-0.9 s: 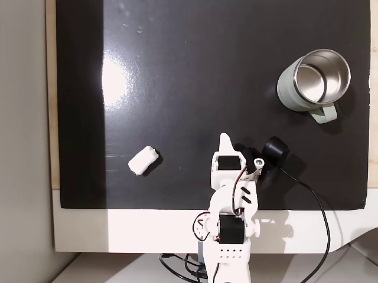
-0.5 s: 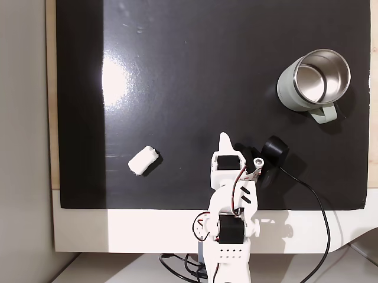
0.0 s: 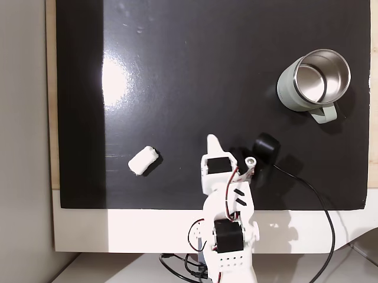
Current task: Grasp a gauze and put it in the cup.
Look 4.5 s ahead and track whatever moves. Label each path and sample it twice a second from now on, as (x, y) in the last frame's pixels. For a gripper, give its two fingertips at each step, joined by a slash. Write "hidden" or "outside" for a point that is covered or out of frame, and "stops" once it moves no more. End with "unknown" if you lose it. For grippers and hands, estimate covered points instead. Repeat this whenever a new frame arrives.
white gauze roll: (144, 160) (144, 160) hidden hidden hidden hidden hidden hidden hidden (328, 71)
gripper: (212, 136)/(212, 136) (168, 135)/(166, 129) (150, 163)/(140, 141) (149, 171)/(139, 150) (144, 167)/(140, 159) (143, 165)/(141, 161) (169, 135)/(167, 130) (273, 108)/(274, 102) (317, 87)/(321, 82) (327, 75)/(330, 70)

